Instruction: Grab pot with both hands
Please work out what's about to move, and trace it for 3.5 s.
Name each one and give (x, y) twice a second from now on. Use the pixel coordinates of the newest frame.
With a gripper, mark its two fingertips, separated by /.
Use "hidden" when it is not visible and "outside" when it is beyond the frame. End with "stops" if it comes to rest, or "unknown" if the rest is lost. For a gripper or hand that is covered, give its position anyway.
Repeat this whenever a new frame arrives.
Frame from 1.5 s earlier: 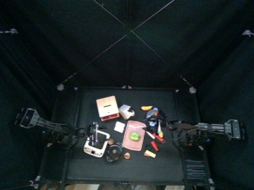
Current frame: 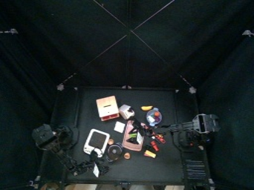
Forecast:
robot's left gripper: (106, 161)/(109, 168) (104, 163)/(108, 168) (106, 159)/(110, 162) (107, 157)/(110, 160) stops
robot's right gripper: (127, 140)/(129, 133) (123, 141)/(125, 134) (121, 142)/(123, 135) (121, 141)/(123, 135) (123, 144)/(125, 137) (125, 148)/(126, 141) (124, 149)/(124, 142) (124, 148)/(124, 145)

